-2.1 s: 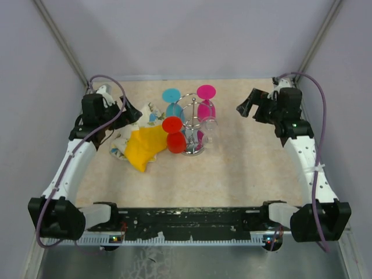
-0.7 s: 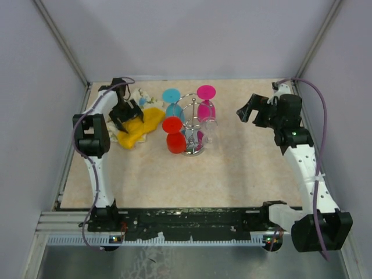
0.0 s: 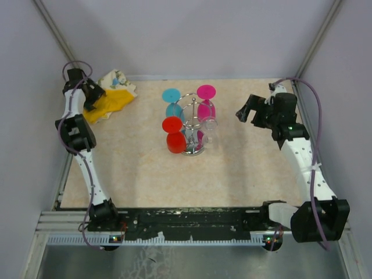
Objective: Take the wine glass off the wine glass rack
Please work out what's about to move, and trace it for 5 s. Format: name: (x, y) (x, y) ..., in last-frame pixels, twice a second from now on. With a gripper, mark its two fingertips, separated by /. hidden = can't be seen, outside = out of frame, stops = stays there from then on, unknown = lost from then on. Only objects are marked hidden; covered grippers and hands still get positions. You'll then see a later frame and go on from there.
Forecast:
yellow and floral cloth: (106, 98) (112, 100) (118, 102) (115, 102) (105, 101) (95, 100) stops
robot's left gripper: (96, 108)/(106, 96) (113, 106)/(124, 94) (113, 102)/(128, 92) (132, 106)/(146, 97) (117, 107)/(128, 96) (105, 96)/(118, 85) (115, 76)/(131, 67) (123, 90)/(140, 82) (126, 95)/(143, 88) (125, 96)/(143, 88) (127, 99)/(144, 92)
robot's right gripper: (237, 114)/(255, 118) (237, 113)/(256, 118) (237, 115)/(255, 120) (236, 116)/(254, 121) (236, 116)/(254, 120) (236, 118)/(254, 123) (237, 117)/(257, 121) (226, 91)/(234, 95) (216, 83)/(220, 86) (218, 104)/(222, 106) (217, 118)/(220, 119)

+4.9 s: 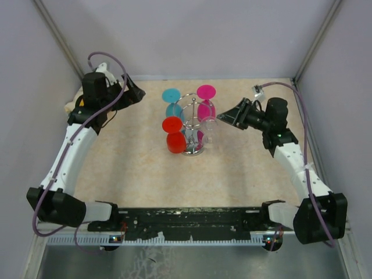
clear wine glass: (208, 133) (208, 133) (208, 133) (208, 132) (206, 131) (206, 129) (208, 130) (213, 130) (220, 130) hidden hidden
robot's right gripper: (218, 116)/(221, 118) (216, 122)/(219, 123) (215, 125)/(217, 127) (212, 127)/(214, 129) (212, 127)/(212, 127) (212, 127)/(213, 127) (214, 131)/(214, 131) (220, 132)/(220, 132) (224, 135)/(224, 135) (244, 130)/(244, 130) (262, 127)/(262, 127)

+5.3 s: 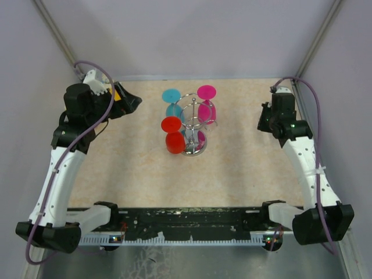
clear wine glass: hidden (289, 122) (300, 115) (300, 121) (301, 127) (299, 130) (299, 128) (301, 135) (298, 127) (281, 108) (243, 100)
robot's left gripper: (124, 104)/(141, 99) (124, 105)/(141, 101) (121, 106)/(139, 102) (120, 107)/(138, 104) (120, 107)/(138, 104) (119, 107)/(137, 105) (118, 107)/(136, 105) (117, 106)/(136, 104) (117, 106)/(135, 104) (121, 100)/(138, 97) (147, 83)/(154, 80)
robot's right gripper: (260, 123)/(261, 123) (264, 123)/(264, 123) (272, 121)/(273, 121) (274, 128)/(275, 128) (278, 136)/(278, 136) (279, 141)/(279, 141) (281, 140)/(281, 140) (281, 140)/(281, 139) (274, 126)/(275, 126) (268, 101)/(268, 101) (238, 111)/(238, 111)

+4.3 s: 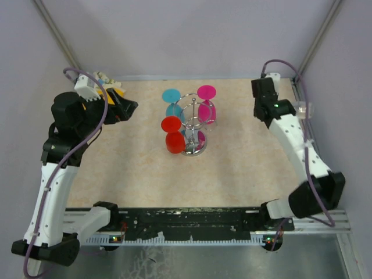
clear wine glass: (294, 110) (255, 102) (220, 95) (215, 97) (214, 99) (214, 100) (213, 101) (212, 102) (199, 95) (147, 72) (113, 72)
robot's left gripper: (119, 106)/(137, 103) (136, 77)/(147, 76) (166, 92)/(168, 86) (197, 95)/(200, 86) (201, 87)/(203, 77) (219, 104)/(223, 91) (219, 105)/(222, 92) (219, 106)/(222, 93) (208, 97)/(212, 85) (137, 63)/(143, 52) (108, 77)/(122, 69)
robot's right gripper: (266, 112)/(267, 112) (250, 105)/(250, 105) (226, 123)/(226, 122) (225, 128)/(225, 128) (224, 129)/(224, 128) (223, 129)/(223, 128) (223, 129)/(223, 129) (222, 130)/(223, 125) (221, 137)/(229, 111) (225, 130)/(239, 107) (221, 128)/(234, 108)

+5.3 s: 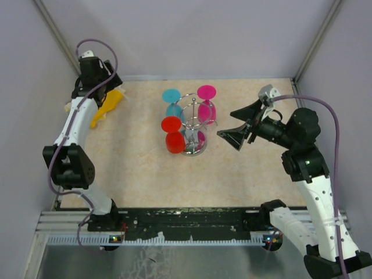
clear wine glass: (110, 85) (119, 89) hidden hidden hidden hidden hidden hidden hidden hidden hidden
robot's left gripper: (105, 86)/(119, 79) (112, 82)/(127, 78) (117, 89)/(132, 86) (115, 92)/(129, 89) (113, 91)/(130, 88) (113, 91)/(130, 87) (119, 90)/(136, 86) (118, 78)/(136, 72) (119, 68)/(137, 61) (126, 70)/(144, 61) (124, 70)/(142, 61)
robot's right gripper: (218, 131)/(230, 113) (215, 131)/(226, 115) (213, 130)/(224, 115) (213, 130)/(224, 115) (213, 130)/(224, 115) (213, 130)/(224, 115) (213, 129)/(224, 114) (213, 127)/(224, 114) (216, 105)/(219, 105) (213, 97)/(217, 98) (212, 91)/(217, 93)

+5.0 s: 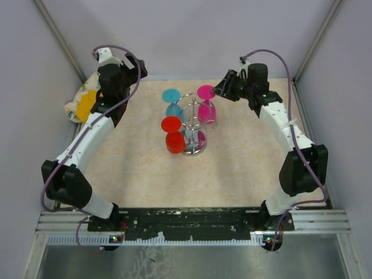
pink wine glass: (206, 105) (207, 104) (209, 102) (211, 99) (218, 93) (228, 87) (249, 92) (262, 104) (216, 103) (189, 102) (178, 105)
robot's left gripper: (124, 70)/(142, 61) (126, 72)/(144, 64) (127, 73)/(145, 65) (127, 73)/(145, 65) (127, 74)/(145, 65) (127, 75)/(145, 66) (129, 63)/(147, 55) (133, 58)/(152, 51) (161, 73)/(174, 65) (173, 89)/(181, 80) (170, 94)/(178, 86)
robot's right gripper: (212, 91)/(217, 93) (210, 87)/(214, 88) (209, 88)/(212, 88) (206, 90)/(209, 91) (211, 87)/(211, 87) (225, 78)/(225, 78) (243, 85)/(244, 85) (247, 106)/(248, 106) (199, 120)/(200, 119) (177, 127)/(177, 127) (167, 128)/(167, 127)

